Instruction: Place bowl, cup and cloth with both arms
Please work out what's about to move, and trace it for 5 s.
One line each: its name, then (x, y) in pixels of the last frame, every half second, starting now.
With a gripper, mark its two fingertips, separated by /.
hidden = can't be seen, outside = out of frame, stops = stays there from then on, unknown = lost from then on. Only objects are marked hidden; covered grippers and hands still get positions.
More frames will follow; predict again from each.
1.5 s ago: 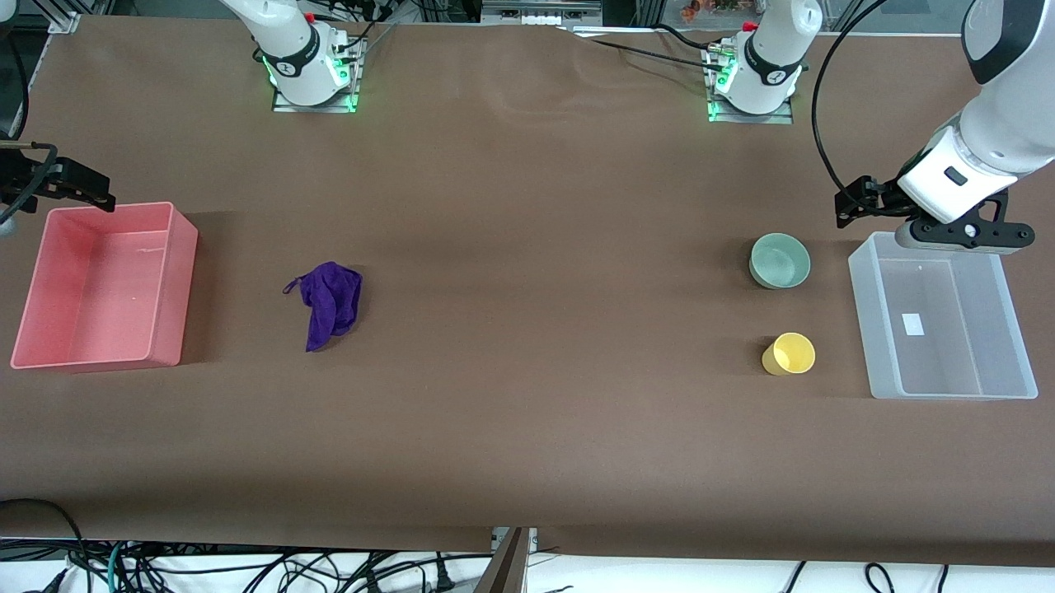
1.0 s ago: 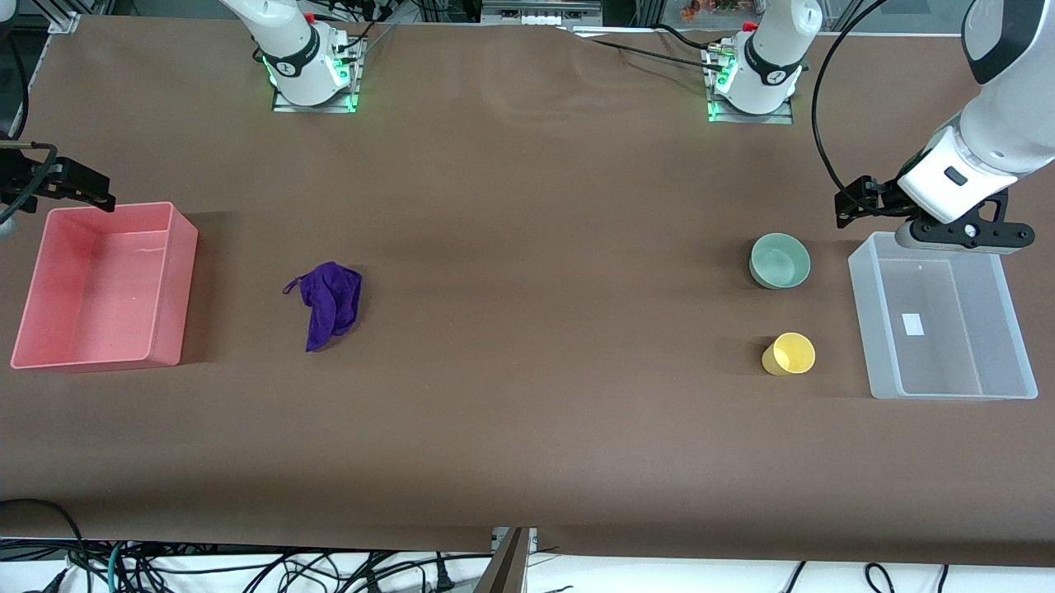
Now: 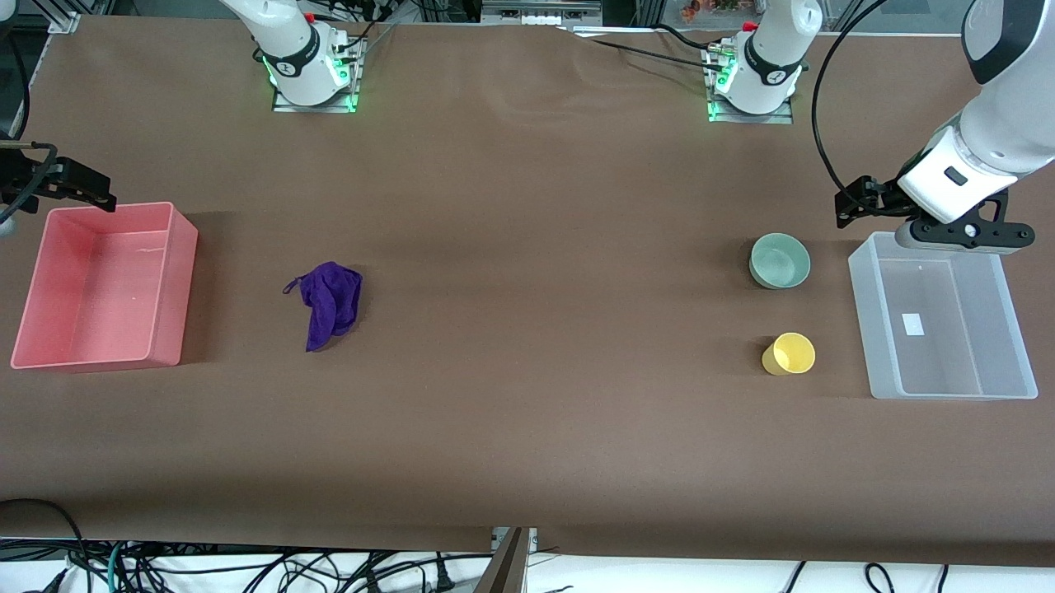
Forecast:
robot's left gripper: (841, 222)/(904, 226) (841, 222)/(904, 226) (842, 222)/(904, 226) (842, 222)/(904, 226) (845, 226)/(906, 231) (848, 245)/(904, 256) (814, 265)/(864, 276) (787, 272)/(830, 283) (795, 260)/(834, 277) (783, 254)/(816, 273) (793, 262)/(800, 266)
robot's right gripper: (39, 206)/(110, 205) (39, 207)/(111, 206) (39, 207)/(111, 206) (40, 207)/(111, 206) (40, 208)/(111, 207) (65, 215)/(132, 211) (98, 237)/(160, 233) (174, 276)/(229, 267) (249, 301)/(295, 296) (277, 288)/(320, 289) (297, 289)/(338, 291)

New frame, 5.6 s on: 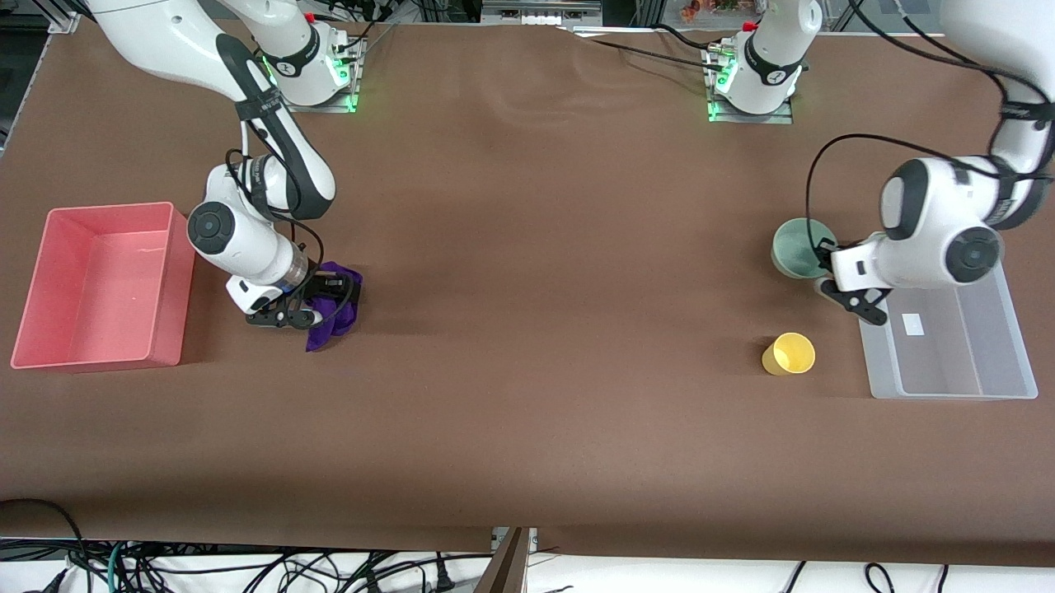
green bowl: (803, 247) (864, 239) (913, 260) (919, 284) (911, 289) stops
purple cloth: (328, 303) (329, 303) (310, 301) (230, 283) (129, 259) (96, 253) (112, 259) (128, 265) stops
robot's left gripper: (823, 263)/(823, 264) (885, 254)/(886, 255) (951, 274)/(952, 275) (939, 306)/(940, 306) (927, 304)/(931, 306) (919, 296)/(948, 316) (928, 285)/(956, 307) (914, 268)/(955, 301) (836, 295)/(883, 316) (807, 320)/(849, 337) (802, 356)/(844, 365)
robot's right gripper: (313, 298)/(354, 299) (328, 302)/(348, 303) (321, 303)/(323, 303) (221, 274)/(224, 274) (99, 251)/(103, 250) (74, 253)/(78, 252) (99, 259)/(102, 258) (119, 260)/(122, 259) (133, 264)/(135, 263) (140, 262)/(145, 260) (108, 269)/(143, 261)

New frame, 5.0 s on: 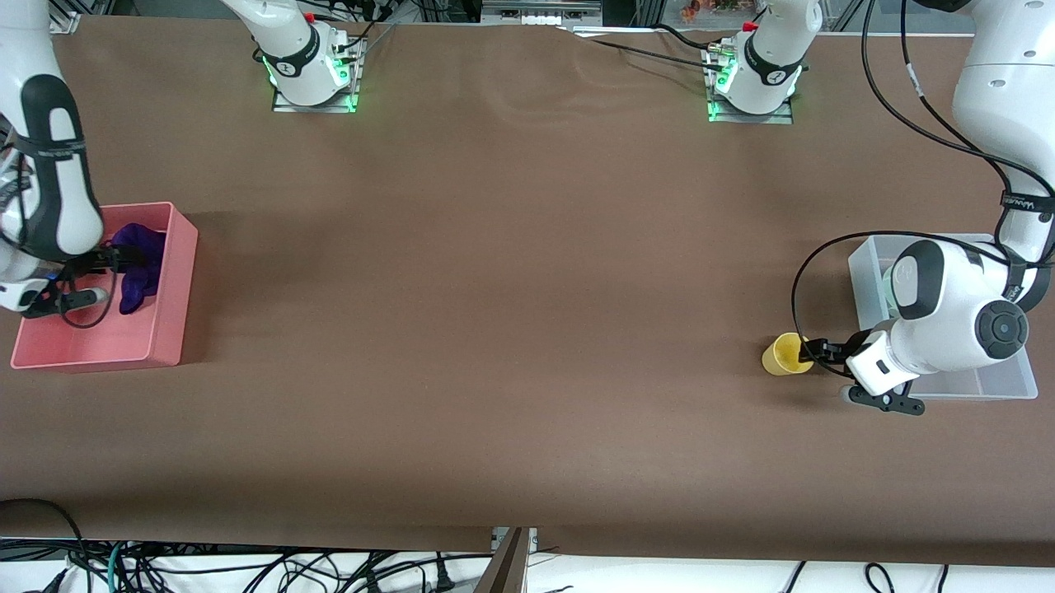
yellow cup: (788, 354) (788, 354) (799, 347) (872, 301) (902, 283) (906, 279) stops
robot's left gripper: (801, 356)/(843, 365) (801, 358)/(812, 360) (811, 353)/(812, 353) (881, 304)/(883, 304) (941, 271)/(943, 272) (928, 272)/(930, 273) (926, 282)/(928, 282) (927, 279)/(935, 283) (925, 269)/(962, 287) (932, 250)/(983, 274) (910, 244)/(974, 266)
robot's right gripper: (103, 269)/(141, 260) (52, 271)/(101, 256) (77, 272)/(131, 258) (78, 248)/(141, 230) (14, 208)/(85, 197) (33, 200)/(101, 194) (37, 191)/(106, 186) stops

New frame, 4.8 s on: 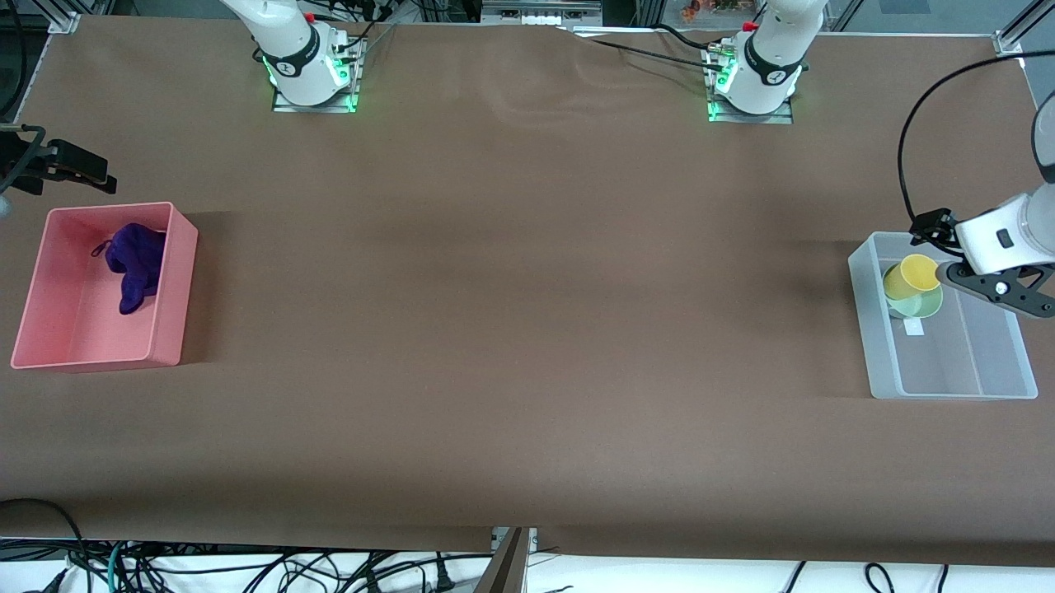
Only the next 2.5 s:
robot's left gripper: (917, 240)/(975, 263) (884, 243)/(950, 258) (867, 224)/(931, 228) (850, 213)/(913, 216) (852, 222)/(915, 225) (851, 221)/(914, 225)

